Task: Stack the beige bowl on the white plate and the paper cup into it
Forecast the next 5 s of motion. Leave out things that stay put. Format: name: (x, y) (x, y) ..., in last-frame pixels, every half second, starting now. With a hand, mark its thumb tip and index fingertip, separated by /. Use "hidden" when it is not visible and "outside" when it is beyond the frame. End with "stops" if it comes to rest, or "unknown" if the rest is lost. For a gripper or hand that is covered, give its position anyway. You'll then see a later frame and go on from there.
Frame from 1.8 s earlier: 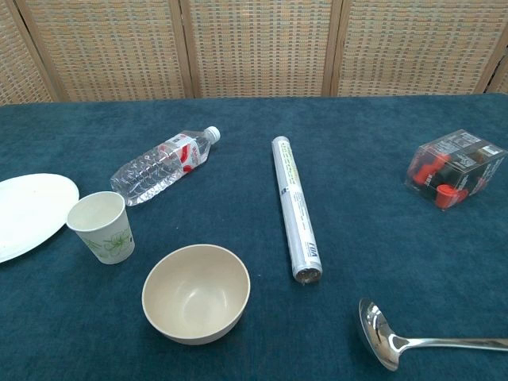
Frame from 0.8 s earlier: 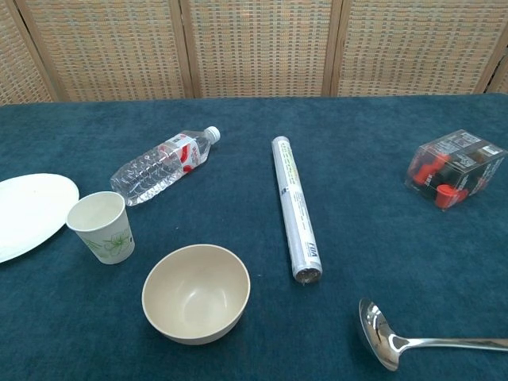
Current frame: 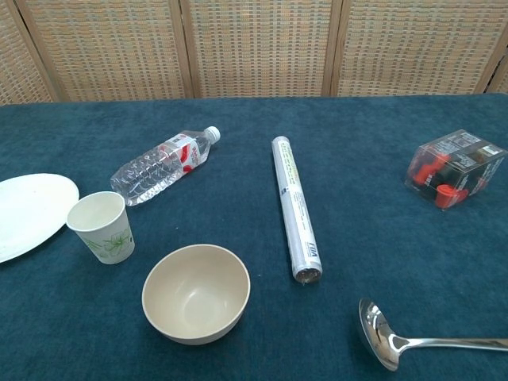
beige bowl: (196, 294) (196, 294) (196, 294) (196, 294) (196, 294) (196, 294) (190, 277) (187, 234) (130, 154) (32, 118) (3, 173)
five-fingered robot hand: outside (0, 226)/(32, 140) (35, 272)/(97, 201) (85, 290)/(130, 241) (113, 304)/(150, 267) (141, 311)/(172, 282) (152, 303)/(163, 290) (147, 260)/(150, 254) (91, 175)/(92, 168) outside outside

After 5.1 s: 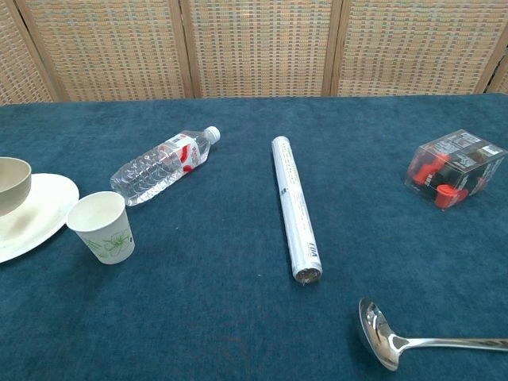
beige bowl: (2, 187) (4, 195) (3, 200) stops
paper cup with green flower print: (102, 227) (102, 227) (102, 227) (102, 227) (102, 227) (102, 227) (101, 223) (91, 204) (56, 161) (9, 146) hidden
five-fingered robot hand: outside outside outside (0, 181)/(23, 155) (29, 210)/(52, 184) (54, 230)/(74, 210) (65, 234)/(77, 218) (79, 230)/(75, 221) (42, 190)/(37, 179) outside outside

